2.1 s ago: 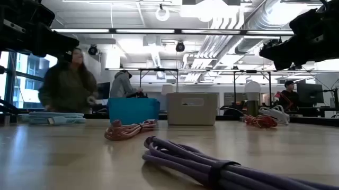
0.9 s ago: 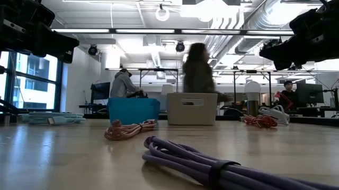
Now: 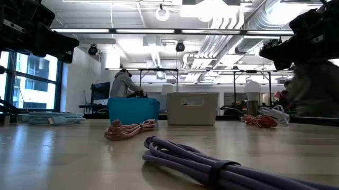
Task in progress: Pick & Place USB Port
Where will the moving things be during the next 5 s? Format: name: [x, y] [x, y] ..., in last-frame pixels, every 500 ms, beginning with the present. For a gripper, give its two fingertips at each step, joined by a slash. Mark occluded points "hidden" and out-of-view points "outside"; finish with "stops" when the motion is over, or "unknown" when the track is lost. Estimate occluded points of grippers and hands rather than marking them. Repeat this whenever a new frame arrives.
robot's left gripper: [77, 46]/[77, 46] [77, 46]/[77, 46] [78, 46]/[78, 46] [82, 44]/[82, 44] [83, 48]/[83, 48] [84, 49]/[84, 49] [83, 51]/[83, 51] stops
robot's right gripper: [260, 53]/[260, 54] [260, 53]/[260, 53] [260, 50]/[259, 51] [260, 54]/[260, 54] [259, 55]/[258, 55] [257, 33]/[257, 34] [238, 21]/[237, 23] [240, 42]/[242, 45] [247, 67]/[252, 68] [247, 85]/[256, 87] [248, 94]/[259, 96]

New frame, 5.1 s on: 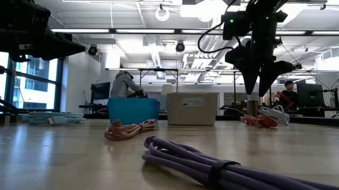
red cable bundle: [260, 121] [260, 121] [261, 121] [260, 121] [264, 116] [279, 103] [248, 38] [230, 20] [216, 10] [206, 12] [198, 13]
robot's left gripper: [83, 52]/[83, 52] [83, 52]/[83, 52] [82, 53]/[82, 53] [83, 56]/[83, 56] [83, 56]/[83, 56] [84, 56]/[84, 56] [86, 39]/[86, 39] [87, 28]/[85, 27] [97, 27]/[87, 18] [112, 17]/[102, 7] [144, 11]/[134, 1]
robot's right gripper: [248, 96]/[259, 98] [246, 109]/[258, 110] [249, 118]/[260, 117] [248, 125]/[256, 124] [258, 127]/[259, 127] [272, 105]/[274, 104] [233, 32]/[233, 34] [213, 8]/[213, 9] outside outside outside

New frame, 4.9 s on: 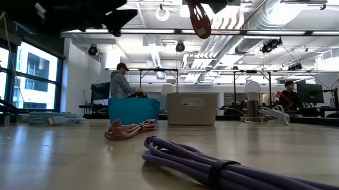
red cable bundle: [198, 13] [198, 13] [198, 10] [198, 9] [197, 10] [196, 12] [196, 13] [196, 17] [169, 26] [136, 36] [123, 51]
robot's left gripper: [138, 12]/[128, 2] outside outside outside outside outside outside outside outside [143, 18]/[143, 18] [134, 59]/[133, 60]
robot's right gripper: outside outside outside outside outside outside outside outside/[184, 0] outside outside/[192, 2] outside/[192, 2]

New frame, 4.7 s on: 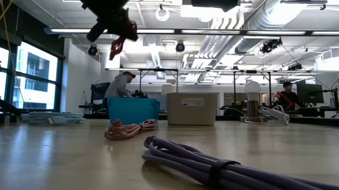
red cable bundle: [122, 40] [123, 58] [123, 73] [126, 87] [127, 89] [134, 88] [136, 88] [136, 88] hidden hidden hidden
robot's left gripper: [136, 39]/[136, 39] [133, 66]/[132, 67] [130, 76]/[129, 76] [129, 92]/[128, 93] [130, 94]/[129, 94] [141, 92]/[138, 94] [142, 92]/[139, 93] [141, 92]/[138, 94] [138, 94]/[135, 96] [143, 91]/[135, 95] [144, 91]/[133, 96]
robot's right gripper: outside/[192, 2] outside/[192, 3] outside/[192, 4] [192, 5]/[191, 17] [193, 10]/[191, 21] [193, 9]/[191, 20] [194, 10]/[192, 22] [194, 9]/[192, 21] [195, 11]/[193, 23] stops

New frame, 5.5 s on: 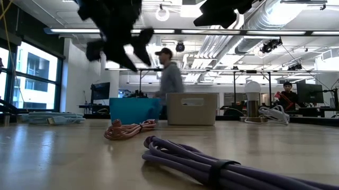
robot's left gripper: [149, 64]/[137, 69] outside outside outside [70, 19]/[60, 18] [67, 35]/[60, 36] [56, 46]/[49, 47] [44, 54]/[34, 54] [48, 56]/[37, 56] [60, 37]/[53, 37] [78, 24]/[74, 24]
robot's right gripper: [200, 9]/[194, 22] outside/[198, 12] outside outside outside outside outside outside outside outside outside

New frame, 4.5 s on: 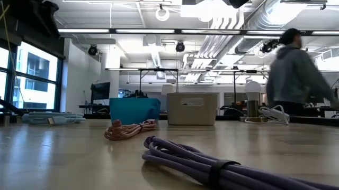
robot's left gripper: [60, 37]/[53, 37] [78, 24]/[74, 24] [72, 55]/[67, 49] [67, 82]/[62, 79] [70, 90]/[65, 89] [68, 98]/[62, 96] [68, 102]/[63, 100] [68, 106]/[63, 103] [73, 111]/[69, 110] [70, 115]/[65, 114] [61, 123]/[61, 123]

